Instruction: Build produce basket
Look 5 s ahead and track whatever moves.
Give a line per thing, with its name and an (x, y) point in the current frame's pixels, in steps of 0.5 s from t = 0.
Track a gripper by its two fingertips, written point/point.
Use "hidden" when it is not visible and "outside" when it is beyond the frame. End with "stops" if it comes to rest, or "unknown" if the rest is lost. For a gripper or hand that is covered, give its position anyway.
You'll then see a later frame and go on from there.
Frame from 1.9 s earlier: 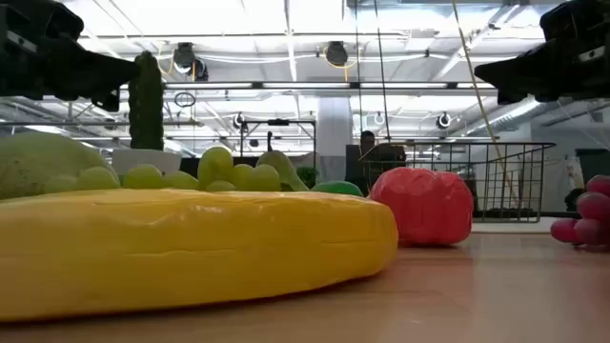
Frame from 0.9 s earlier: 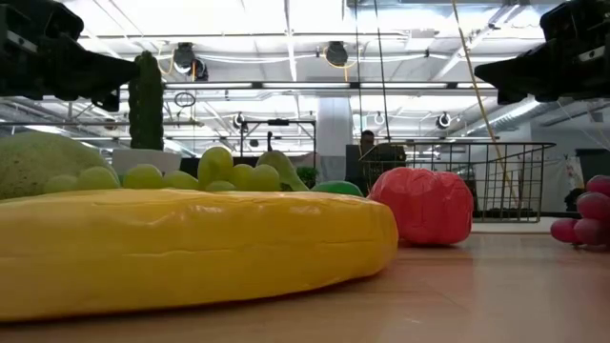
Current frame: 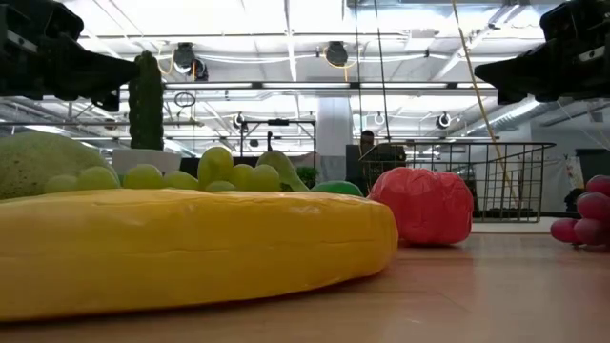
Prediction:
robot's left gripper: (140, 70)/(136, 67) (140, 70)/(136, 67) (140, 70)/(136, 67) (140, 70)/(136, 67) (140, 70)/(136, 67) (140, 70)/(136, 67) (140, 70)/(136, 67) (140, 69)/(136, 67) outside outside outside
robot's right gripper: (478, 80)/(478, 80) (478, 80)/(478, 80) (478, 87)/(478, 87) (463, 10)/(463, 10) outside outside outside outside outside outside outside

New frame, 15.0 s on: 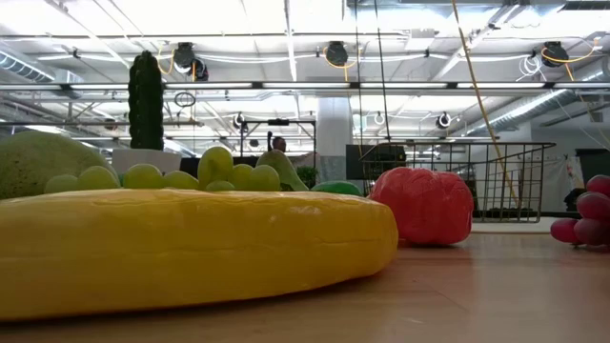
dark red apple: hidden hidden hidden hidden hidden (445, 51) (450, 97) (463, 148) (468, 169) (467, 181) (466, 193)
robot's left gripper: outside outside outside outside outside outside outside (284, 2)/(285, 0) (284, 2)/(285, 0) (285, 1)/outside outside
robot's right gripper: outside outside outside outside outside (430, 6)/(455, 23) (436, 96)/(463, 109) (450, 143)/(475, 150) (470, 166)/(491, 165) (467, 172)/(490, 168) (464, 152)/(491, 149)

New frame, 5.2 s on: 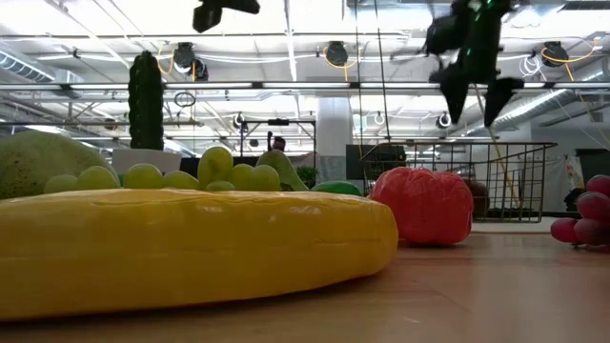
robot's left gripper: (257, 12)/(258, 9) (190, 53)/(191, 51) (158, 49)/(158, 47) (155, 79)/(170, 66) (163, 120)/(191, 113) (159, 140)/(193, 141) (167, 155)/(202, 157) (169, 167)/(205, 173) (173, 169)/(209, 175) (174, 175)/(211, 180) (171, 178)/(208, 185)
robot's right gripper: (455, 120)/(485, 123) (416, 19)/(443, 50) outside/(386, 3) outside/(371, 12) outside/(377, 6) outside/(390, 17) outside/(391, 27) outside/(391, 29) stops

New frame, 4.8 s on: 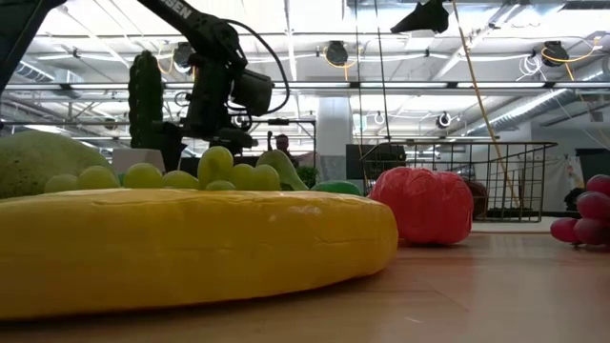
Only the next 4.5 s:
round pink-red fruit: hidden hidden hidden hidden (220, 152) (256, 88) hidden hidden hidden hidden
robot's left gripper: (173, 178)/(209, 184) (155, 186)/(192, 195) (165, 189)/(202, 197) (170, 190)/(201, 196) (193, 162)/(223, 161) (240, 91)/(268, 74) (288, 20)/outside outside outside outside
robot's right gripper: outside/(392, 31) outside/(391, 29) outside/(391, 29) outside/(391, 29) outside/(391, 29) outside/(392, 30) outside/(391, 29) outside/(392, 30) outside/(386, 20) outside/(385, 21)

